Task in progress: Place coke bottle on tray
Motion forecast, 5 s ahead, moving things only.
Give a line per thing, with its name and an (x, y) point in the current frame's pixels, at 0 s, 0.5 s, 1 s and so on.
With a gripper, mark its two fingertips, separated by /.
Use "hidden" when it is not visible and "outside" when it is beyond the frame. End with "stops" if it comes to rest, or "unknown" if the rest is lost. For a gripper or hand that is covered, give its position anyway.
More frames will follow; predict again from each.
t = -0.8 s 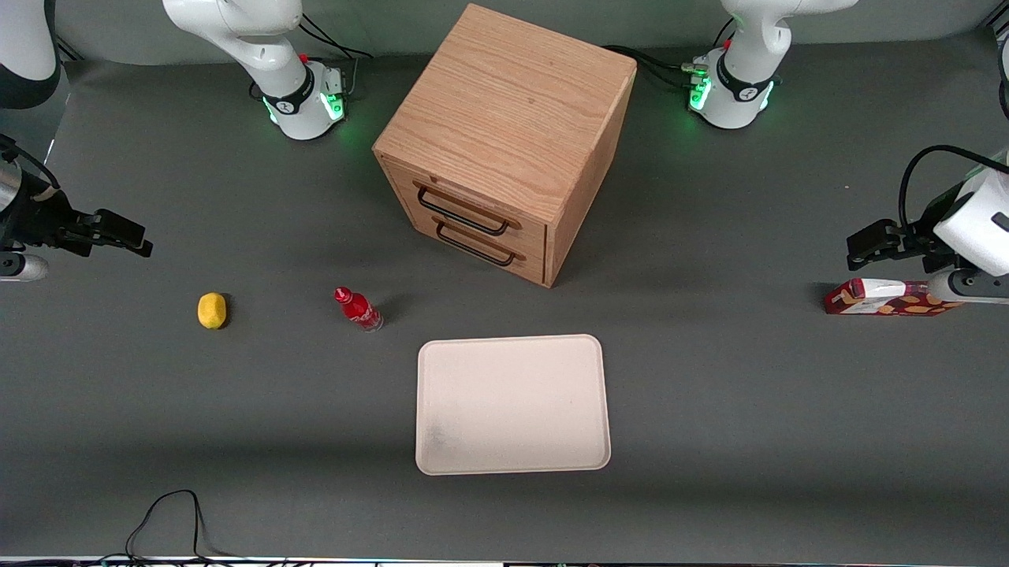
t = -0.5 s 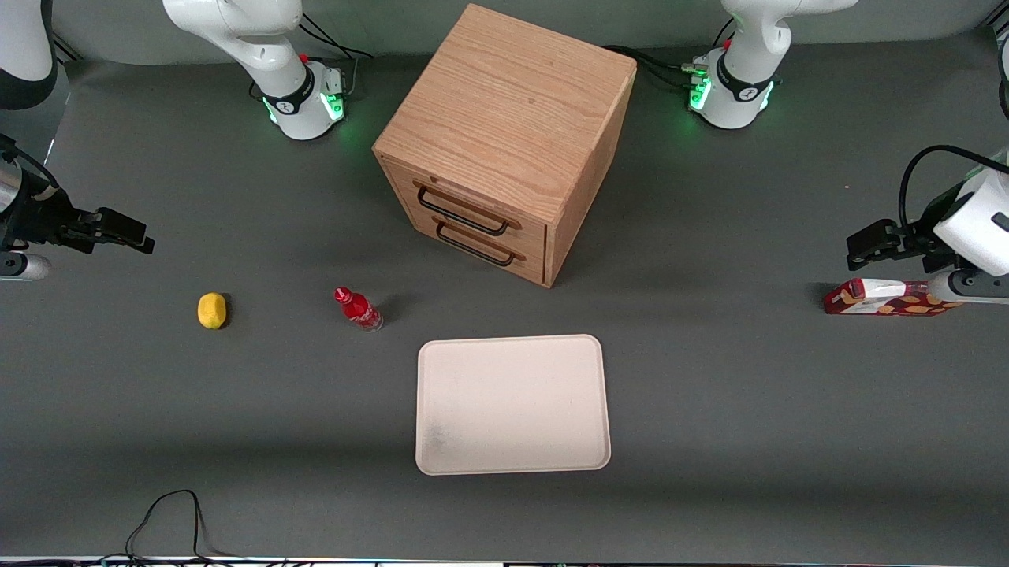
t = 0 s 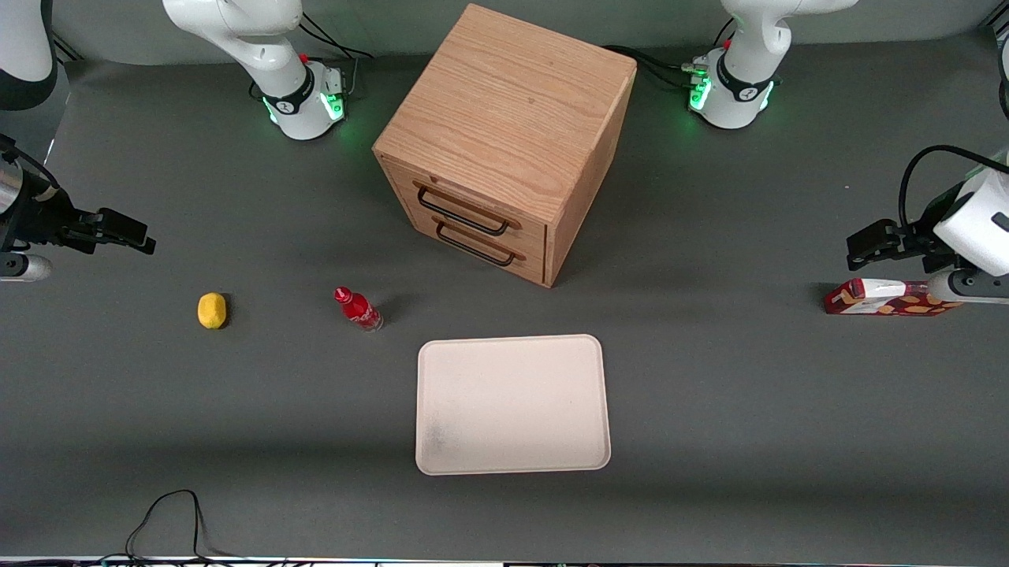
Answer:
red coke bottle: (360, 310) (360, 310) (360, 310) (360, 310) (360, 310) (360, 310) (360, 310) (360, 310) (360, 310) (354, 309) (317, 299)
gripper: (97, 249)/(152, 249) (144, 265)/(201, 262) (247, 265)/(304, 265) (261, 258)/(318, 258) (286, 275)/(337, 276) (308, 288)/(354, 289) (321, 295)/(365, 296) (324, 297)/(367, 298) (337, 300)/(357, 300) (337, 301)/(352, 301) (290, 287)/(307, 288)

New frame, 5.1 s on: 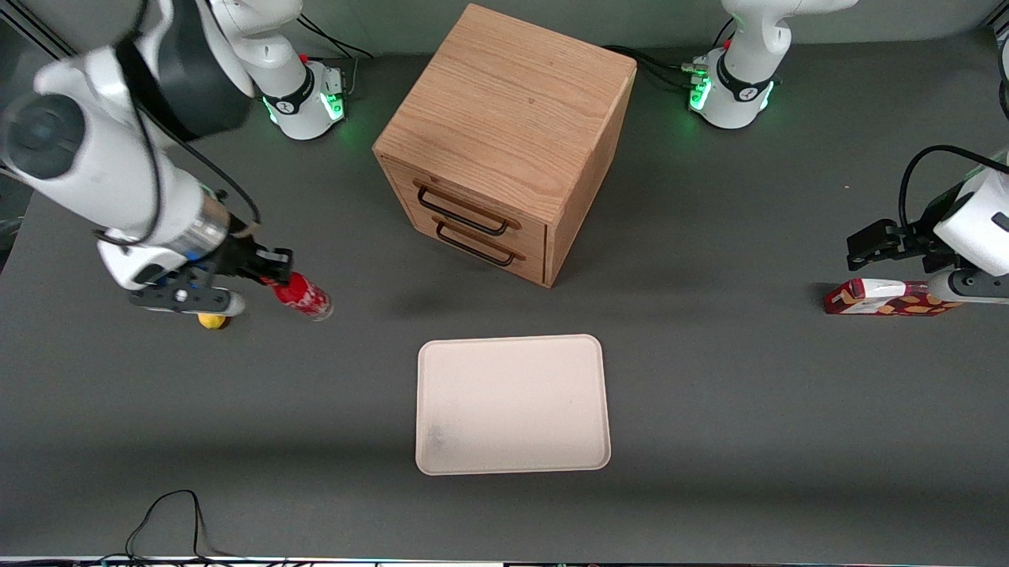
red coke bottle: (301, 294) (262, 307) (287, 343) (335, 376) (383, 408) (414, 427) (423, 427) (431, 427) stops
gripper: (265, 278)/(284, 280) (221, 294)/(241, 297) (253, 337)/(272, 340) (339, 386)/(356, 390) (377, 415)/(394, 419) (397, 418)/(413, 422) (410, 418)/(426, 421) (398, 416)/(435, 423) (390, 414)/(438, 423) (360, 381)/(410, 391) (237, 299)/(291, 304)

